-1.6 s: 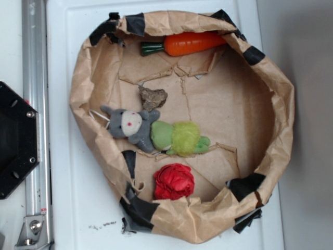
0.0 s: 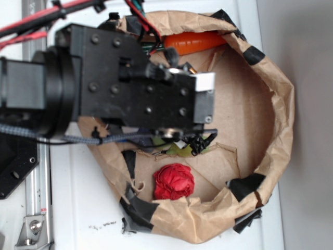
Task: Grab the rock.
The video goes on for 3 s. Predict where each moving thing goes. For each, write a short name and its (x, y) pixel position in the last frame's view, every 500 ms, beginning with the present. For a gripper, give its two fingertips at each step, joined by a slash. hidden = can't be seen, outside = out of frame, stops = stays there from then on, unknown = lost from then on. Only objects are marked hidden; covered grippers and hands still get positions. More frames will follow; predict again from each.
robot's right gripper: (144, 89)/(181, 126) (136, 82)/(170, 115) (149, 81)/(180, 115) (155, 86)/(182, 119) (156, 88)/(180, 120) (164, 81)/(182, 122) (210, 64)/(226, 126)

